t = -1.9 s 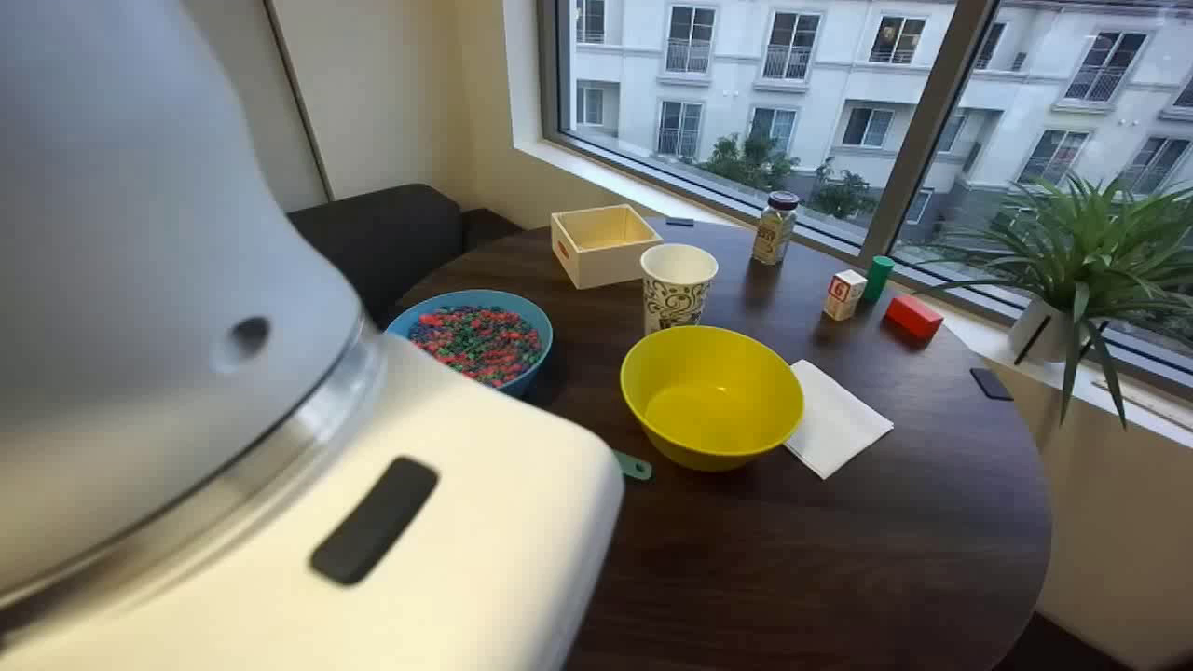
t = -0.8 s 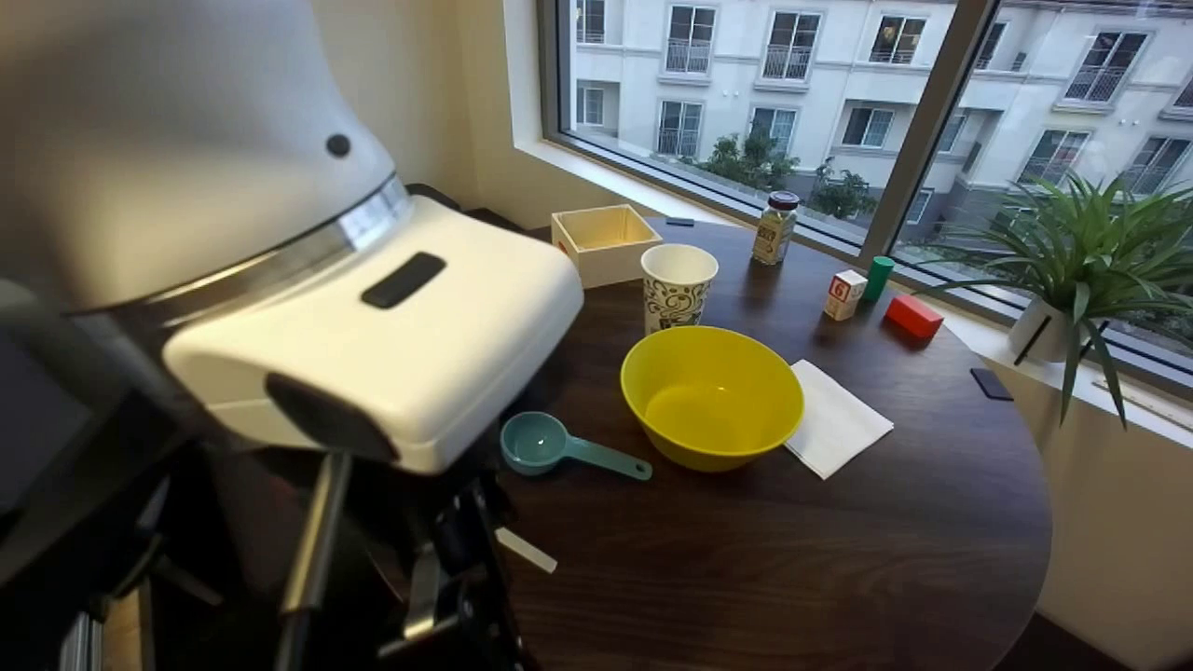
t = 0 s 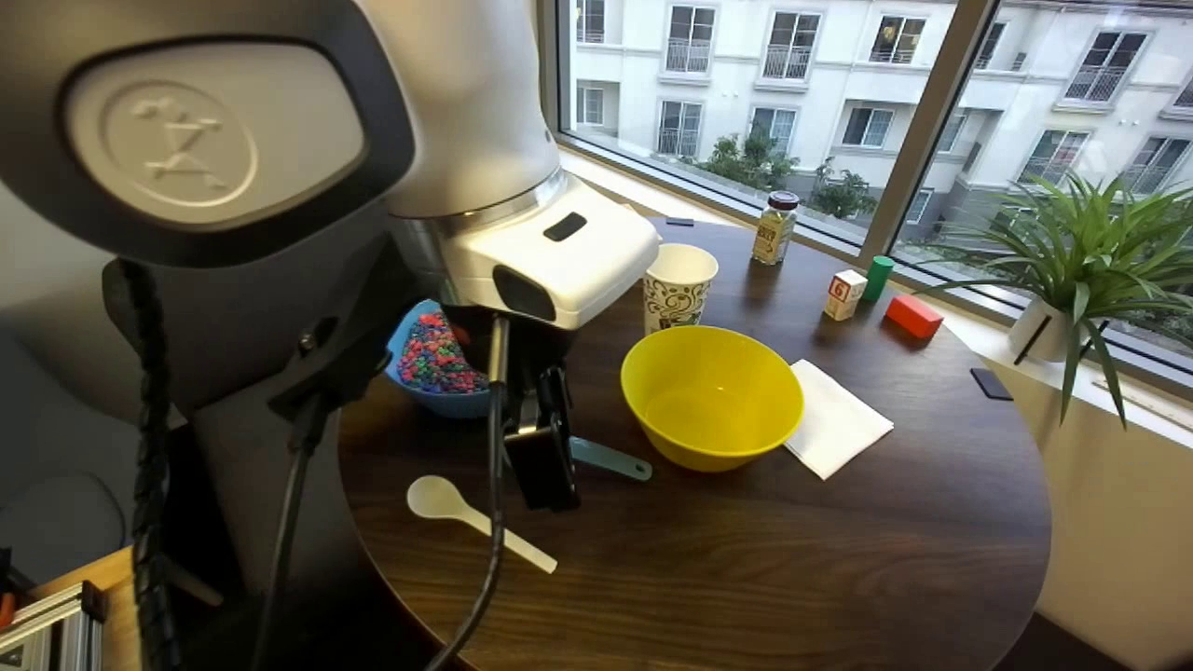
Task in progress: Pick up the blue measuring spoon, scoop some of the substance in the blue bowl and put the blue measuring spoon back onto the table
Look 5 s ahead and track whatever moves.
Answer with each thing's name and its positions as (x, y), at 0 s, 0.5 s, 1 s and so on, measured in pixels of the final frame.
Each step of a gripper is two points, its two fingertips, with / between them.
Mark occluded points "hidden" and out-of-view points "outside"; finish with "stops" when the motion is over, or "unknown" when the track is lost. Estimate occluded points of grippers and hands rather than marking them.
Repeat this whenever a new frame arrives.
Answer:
blue measuring spoon: (567, 447) (567, 447) (567, 447) (567, 447) (567, 447) (567, 447) (565, 449) (555, 442) (528, 447) (517, 398) (514, 360)
gripper: (568, 506)/(561, 415) (568, 494)/(564, 414) (572, 497)/(568, 419) (579, 492)/(579, 416) (585, 491)/(586, 424) (589, 478)/(589, 449) (593, 472)/(593, 452) (585, 460)/(584, 441) (567, 467)/(566, 449) (548, 410)/(548, 396) (552, 354)/(555, 345)

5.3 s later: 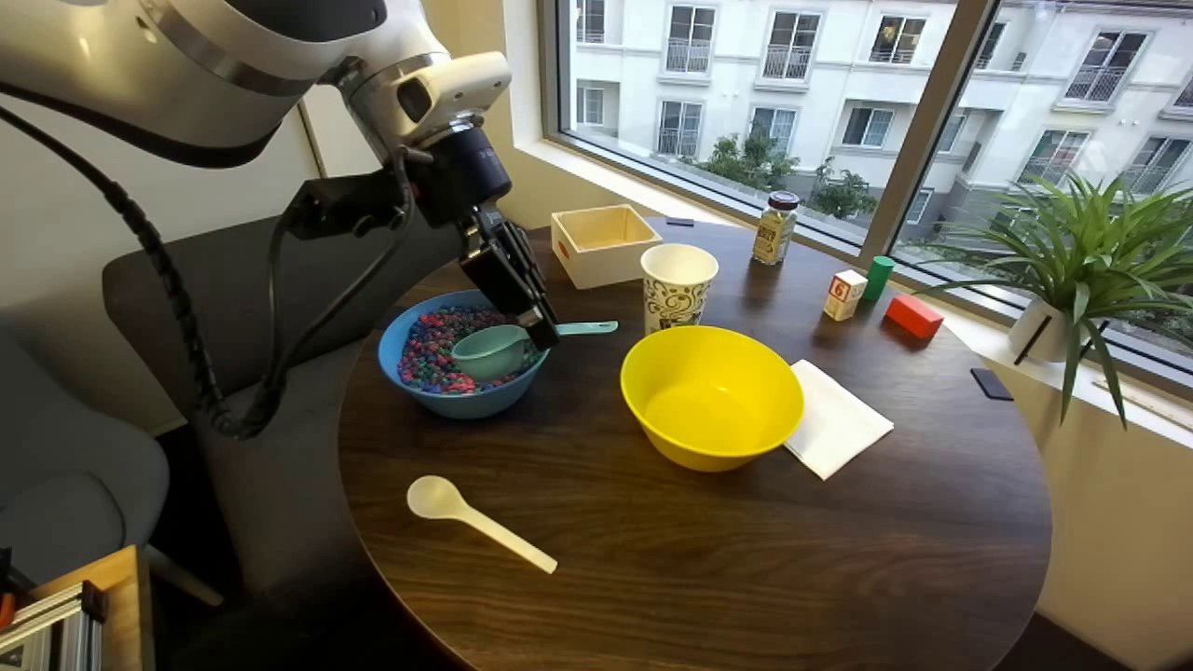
blue measuring spoon: (518, 345) (520, 341) (510, 332) (500, 323) (514, 322) (521, 321) (510, 323) (499, 324) (495, 322) stops
gripper: (554, 344)/(557, 337) (557, 340)/(559, 333) (555, 311)/(556, 306) (531, 311)/(534, 308) (544, 303)/(550, 303) (551, 299)/(556, 300) (535, 303)/(541, 305) (519, 302)/(528, 305) (519, 298)/(529, 301) stops

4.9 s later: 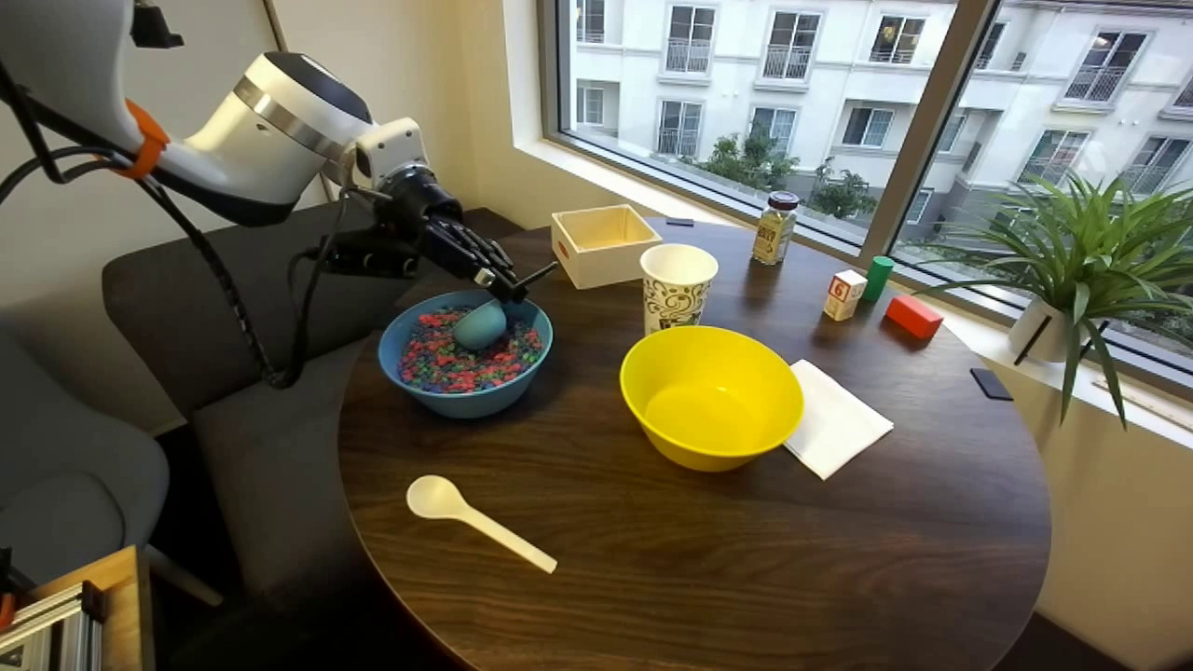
blue measuring spoon: (494, 315) (496, 305) (500, 296) (504, 293) (503, 284) (497, 268) (497, 277) (501, 301) (510, 321) (527, 350) (548, 383)
blue bowl of colorful beads: (466, 352) (472, 340) (479, 330) stops
gripper: (514, 294)/(524, 294) (517, 287)/(526, 286) (521, 285)/(529, 281) (527, 285)/(533, 279) (529, 282)/(534, 274) (520, 267)/(524, 259) (518, 279)/(525, 269) (529, 319)/(536, 306) (529, 324)/(537, 310) (560, 377)/(569, 361) (577, 410)/(585, 394)

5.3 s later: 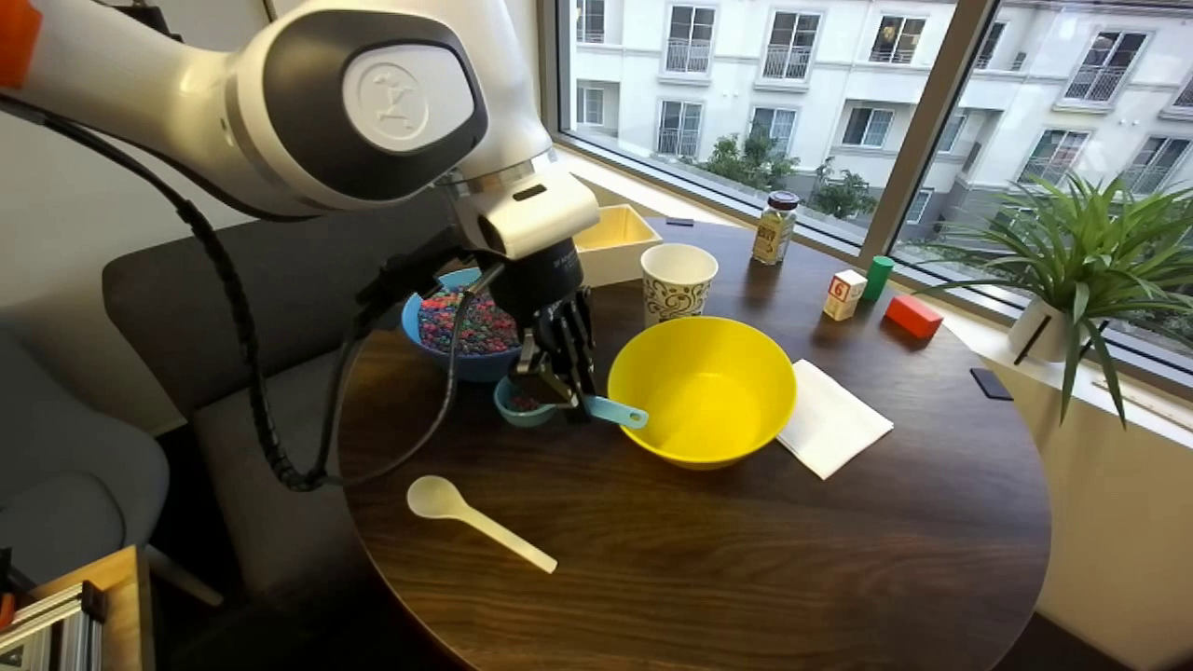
blue measuring spoon: (561, 404) (560, 402) (565, 395) (560, 382) (552, 375) (539, 393) (526, 412) (535, 433) (541, 441) stops
yellow bowl: (701, 391) (690, 394) (701, 397) (716, 412) stops
gripper: (583, 421)/(590, 404) (578, 421)/(586, 404) (583, 413)/(591, 396) (578, 396)/(587, 379) (572, 391)/(581, 374) (543, 408)/(555, 392) (544, 431)/(555, 414) (557, 453)/(566, 435) (555, 469)/(571, 436) (533, 466)/(565, 405) (511, 441)/(551, 380)

